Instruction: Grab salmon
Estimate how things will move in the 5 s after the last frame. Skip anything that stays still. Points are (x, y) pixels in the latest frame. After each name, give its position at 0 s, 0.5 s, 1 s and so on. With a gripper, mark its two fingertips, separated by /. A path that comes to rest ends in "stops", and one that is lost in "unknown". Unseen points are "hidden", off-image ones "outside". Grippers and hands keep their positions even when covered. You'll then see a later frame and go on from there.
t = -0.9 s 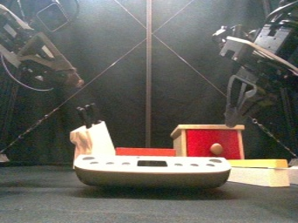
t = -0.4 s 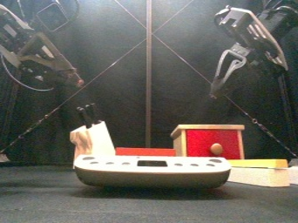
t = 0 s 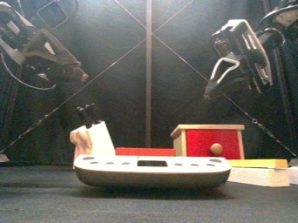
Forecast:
robot's left gripper: (87, 71)/(73, 53) (87, 58)/(78, 39) (86, 53)/(81, 36) (84, 53)/(77, 36) (81, 49)/(70, 28) stops
robot's right gripper: (206, 88)/(208, 92) (203, 68)/(204, 73) (192, 59)/(192, 64) (197, 61)/(196, 67) (175, 67)/(175, 85) (161, 72)/(168, 99) (160, 87)/(174, 108) (166, 86)/(181, 104) (177, 81)/(187, 97) (169, 75)/(171, 96) (161, 102)/(164, 118)

